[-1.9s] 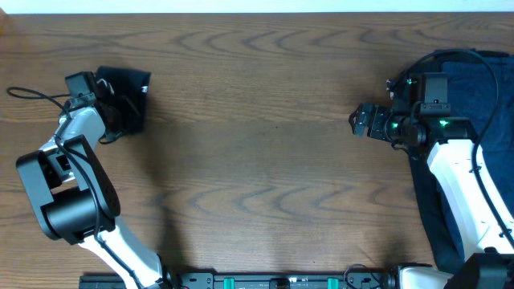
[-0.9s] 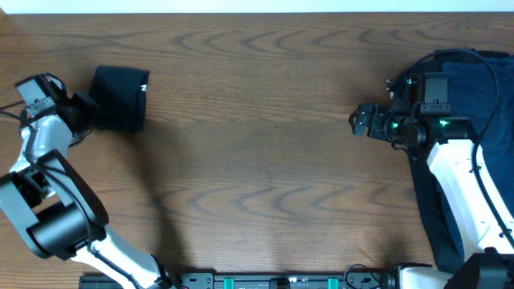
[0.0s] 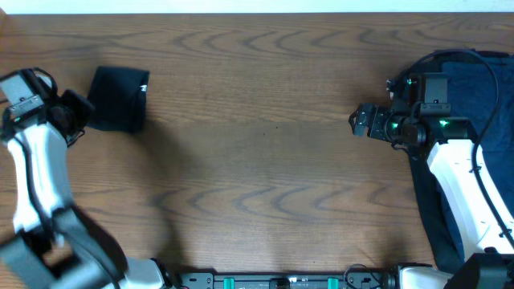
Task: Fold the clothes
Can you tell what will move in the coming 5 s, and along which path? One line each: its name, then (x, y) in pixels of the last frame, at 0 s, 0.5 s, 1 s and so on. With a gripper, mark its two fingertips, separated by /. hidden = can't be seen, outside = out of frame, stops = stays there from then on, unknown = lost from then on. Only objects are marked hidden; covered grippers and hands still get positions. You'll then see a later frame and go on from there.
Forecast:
robot's left gripper: (78, 108)/(79, 107) (93, 125)/(124, 97) stops
robot's right gripper: (352, 117)/(387, 126) (352, 117)/(387, 126) (352, 117)/(387, 126) (352, 117)/(387, 126) (363, 107)/(402, 113) (396, 157)/(446, 149) (393, 208)/(442, 195) (375, 177)/(418, 166) (371, 157)/(412, 151) (365, 164)/(408, 158) (364, 165)/(409, 157)

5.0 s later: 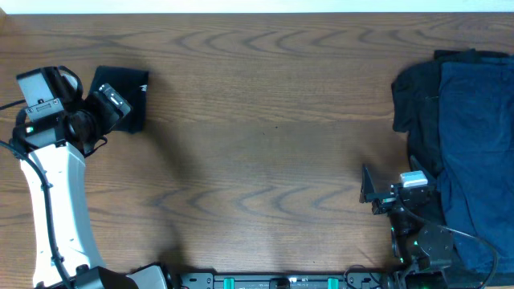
robot's left gripper: (93, 125)/(124, 97) (93, 125)/(124, 97) (93, 125)/(124, 97) (85, 117)/(124, 90) (89, 186)/(150, 184) (113, 214)/(167, 215) (139, 181)/(183, 180) (142, 159)/(183, 158) (132, 165)/(173, 158) (139, 165)/(183, 163) (139, 164)/(184, 164)

